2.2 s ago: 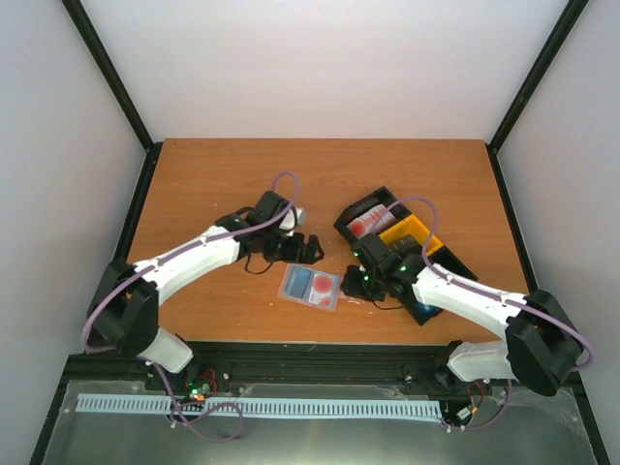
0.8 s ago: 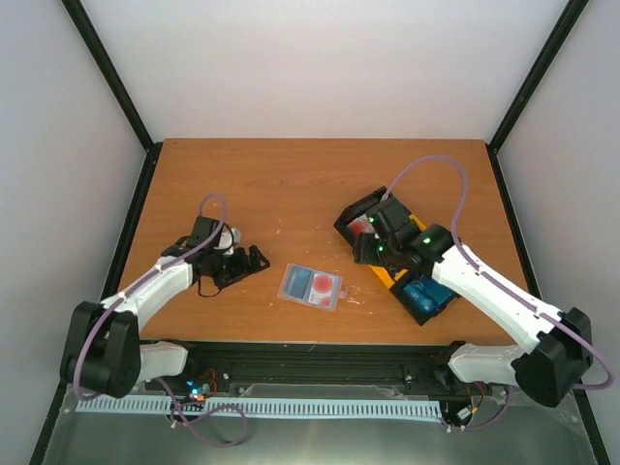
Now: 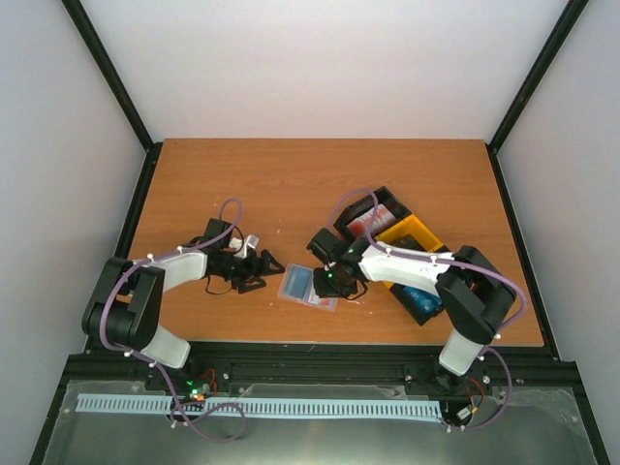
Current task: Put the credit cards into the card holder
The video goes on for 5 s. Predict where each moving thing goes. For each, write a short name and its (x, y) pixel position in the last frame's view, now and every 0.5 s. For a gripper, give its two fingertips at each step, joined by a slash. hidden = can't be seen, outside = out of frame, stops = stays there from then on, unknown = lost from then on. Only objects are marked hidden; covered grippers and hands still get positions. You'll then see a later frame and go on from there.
pink card holder: (310, 287) (310, 287) (312, 287) (313, 288) (314, 288) (316, 285) (319, 286) (320, 287) (320, 288) (325, 290) (326, 290)
robot's left gripper: (264, 283)/(283, 270) (276, 285)/(293, 271) (285, 287)/(300, 272) (289, 295)/(302, 276) (290, 298)/(303, 278) (294, 281)/(303, 260) (299, 286)/(306, 261) (303, 282)/(312, 260) (302, 283)/(312, 263) (314, 281)/(325, 265) (323, 288)/(335, 276)
robot's right gripper: (319, 293)/(329, 293) (321, 295)/(330, 295) (320, 296)/(330, 296) (320, 296)/(329, 296) (319, 296)/(329, 296) (319, 295)/(329, 296) (319, 295)/(329, 296) (320, 295)/(329, 295) (332, 284)/(343, 285) (348, 290)/(359, 292) (354, 292)/(368, 296)

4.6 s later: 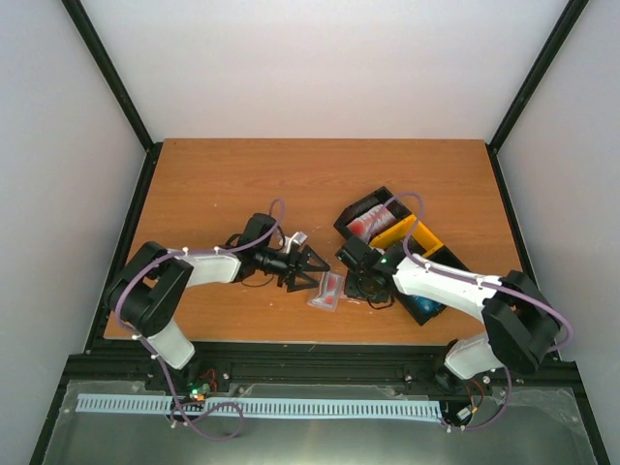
robot's left gripper: (318, 285)/(330, 269) (323, 287)/(334, 278) (323, 288)/(334, 284) (321, 288)/(333, 285) (316, 287)/(331, 283) (305, 288)/(323, 285) (311, 296)/(325, 293) (311, 292)/(323, 289) stops
robot's right gripper: (353, 289)/(365, 292) (350, 292)/(364, 296) (346, 287)/(358, 291) (346, 285)/(354, 287) (350, 290)/(354, 292) (349, 290)/(349, 290) (336, 283)/(337, 283) (336, 287)/(337, 287) (337, 283)/(338, 283) stops

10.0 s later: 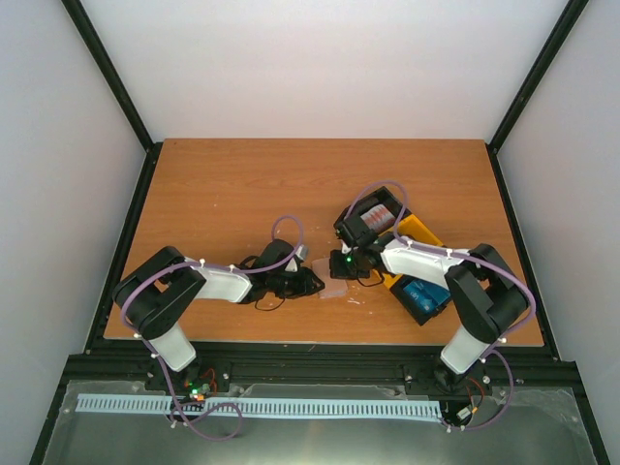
robot's left gripper: (315, 289)/(323, 287) (315, 289)/(323, 287) (315, 289)/(323, 287) (315, 289)/(323, 287) (315, 289)/(323, 287) (315, 289)/(323, 287) (315, 289)/(323, 287) (315, 289)/(323, 287) (315, 289)/(322, 287) (314, 289)/(321, 287) (300, 288)/(308, 284)

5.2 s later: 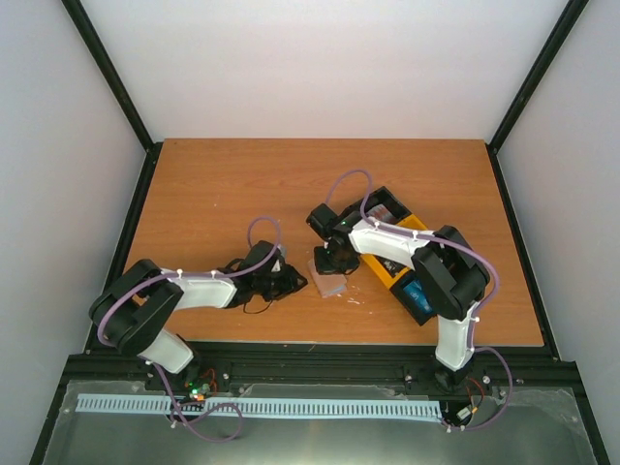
robot's left gripper: (297, 285)/(306, 280) (304, 280)/(313, 275) (306, 278)/(315, 274) stops
robot's right gripper: (328, 274)/(330, 274) (327, 267)/(331, 267) (328, 263)/(333, 263) (327, 266)/(339, 264) (327, 270)/(338, 267) (332, 267)/(335, 266) (332, 266)/(333, 266) (328, 267)/(328, 267) (327, 269)/(327, 269) (327, 271)/(328, 271) (331, 272)/(331, 272)

